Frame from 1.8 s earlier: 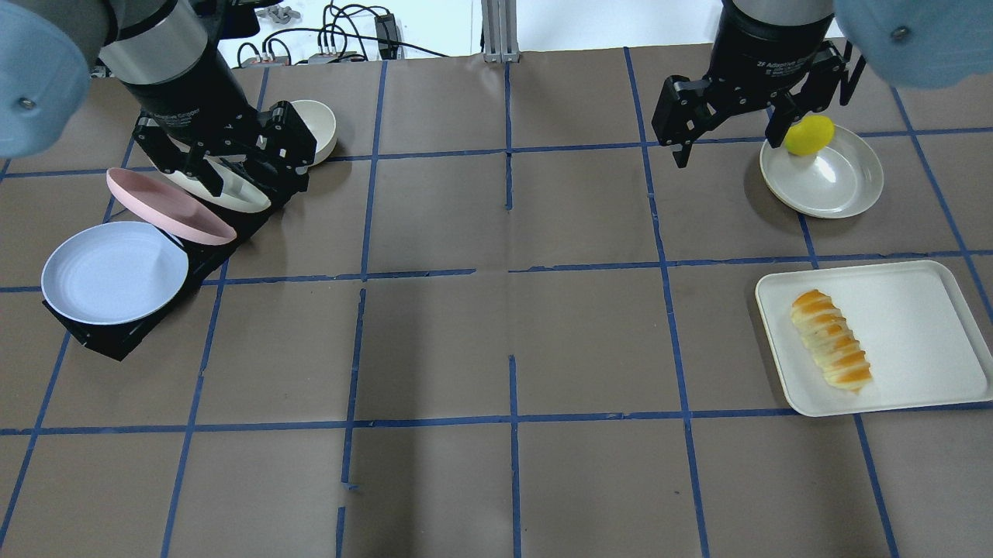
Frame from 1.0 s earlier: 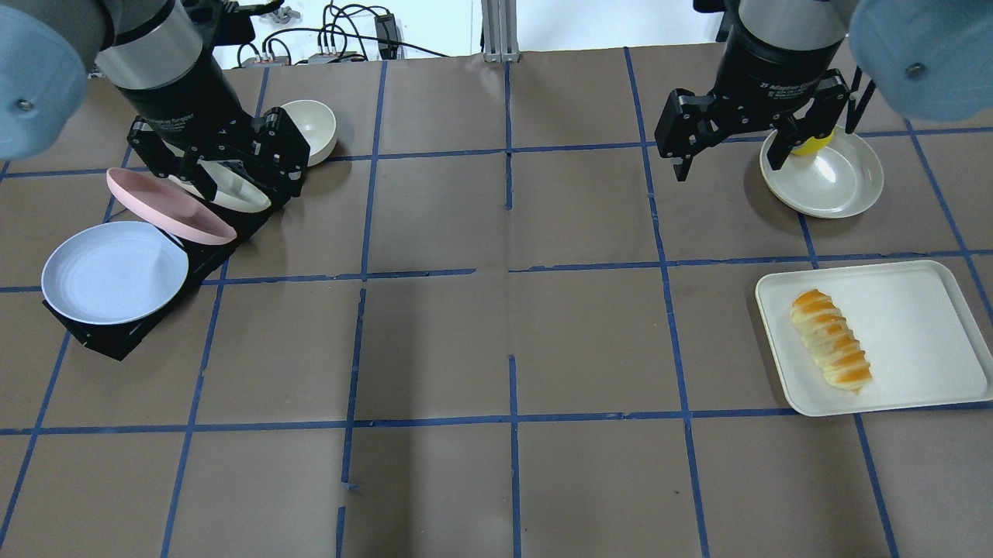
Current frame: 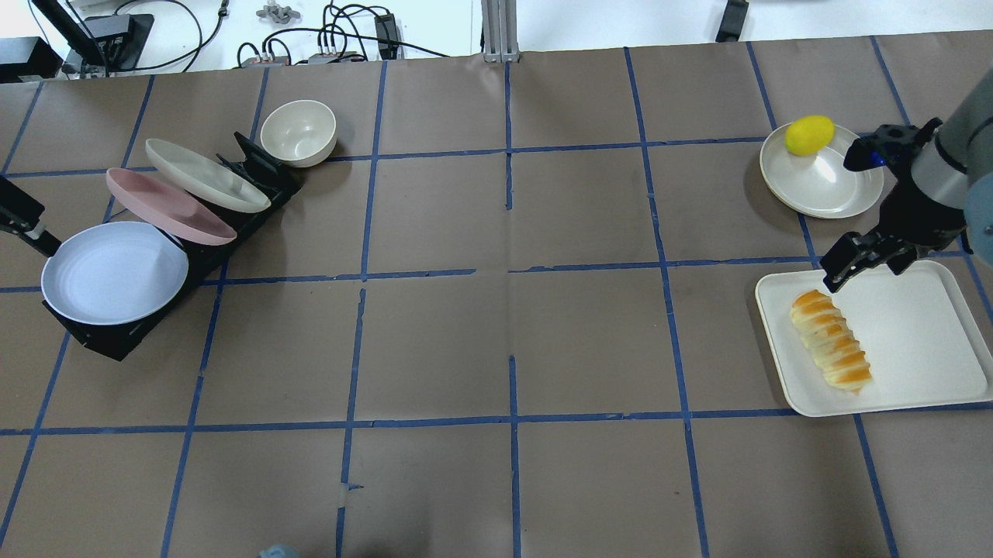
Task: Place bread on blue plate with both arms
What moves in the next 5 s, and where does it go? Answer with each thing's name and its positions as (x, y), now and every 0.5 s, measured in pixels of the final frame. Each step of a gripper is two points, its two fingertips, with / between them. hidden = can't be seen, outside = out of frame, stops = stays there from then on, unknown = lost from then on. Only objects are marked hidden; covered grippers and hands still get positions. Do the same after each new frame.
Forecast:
blue plate: (115, 273) (115, 273) (115, 273) (115, 273) (115, 273) (114, 273) (111, 273) (104, 270) (97, 267) (169, 265) (309, 268)
golden bread roll: (832, 339) (832, 339) (832, 339) (832, 339) (835, 336) (863, 318) (875, 283) (805, 244) (735, 205) (710, 196) (727, 221)
robot's left gripper: outside/(55, 250) outside/(1, 271) outside/(17, 256) (35, 244)/(67, 245) (56, 248)/(84, 249) (70, 256)/(84, 257) (71, 252)/(74, 252) (43, 240)/(45, 240) (10, 237)/(13, 237) (100, 238)/(104, 238) (253, 246)/(257, 245)
robot's right gripper: (831, 283)/(891, 267) (814, 324)/(870, 311) (811, 333)/(862, 323) (804, 338)/(854, 328) (814, 340)/(835, 335) (843, 314)/(851, 312) (902, 279)/(911, 278) (873, 217)/(884, 216) (727, 182)/(738, 181) (689, 192)/(699, 192) (711, 220)/(722, 219)

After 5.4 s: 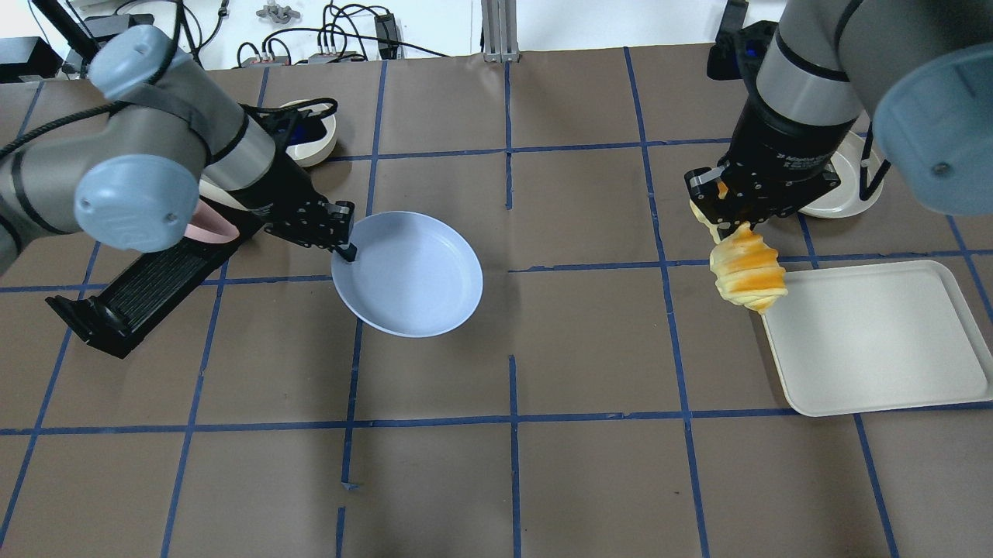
blue plate: (407, 274) (456, 263) (504, 251) stops
golden bread roll: (740, 245) (742, 246) (743, 246) (669, 246) (594, 246) (519, 246) stops
robot's left gripper: (348, 254)/(351, 254) (427, 246)/(430, 246) (452, 238)/(456, 237) (428, 221)/(456, 218) (327, 192)/(384, 187) (233, 152)/(308, 153) (220, 145)/(299, 147) (220, 146)/(300, 148) (221, 152)/(299, 154) (221, 167)/(299, 168) (224, 179)/(302, 180)
robot's right gripper: (725, 236)/(734, 236) (733, 237)/(743, 237) (732, 236)/(742, 236) (699, 208)/(708, 207) (588, 209)/(595, 209) (509, 237)/(516, 236) (500, 237)/(507, 237) (504, 240)/(513, 240) (486, 241)/(530, 239) (479, 197)/(536, 196) (536, 87)/(598, 93)

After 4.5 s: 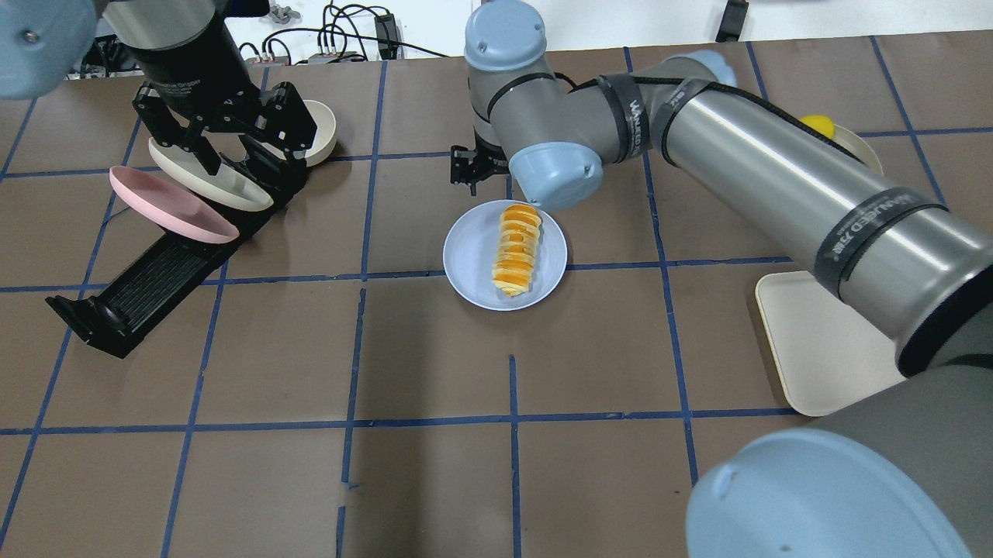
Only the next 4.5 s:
robot's right gripper: (479, 190)/(537, 189) (542, 83)/(604, 89) (632, 68)/(701, 75) (653, 141)/(725, 141) (684, 195)/(757, 198) (702, 173)/(783, 178) (707, 151)/(790, 155) (721, 149)/(806, 151) (723, 155)/(807, 153) (722, 158)/(806, 154)

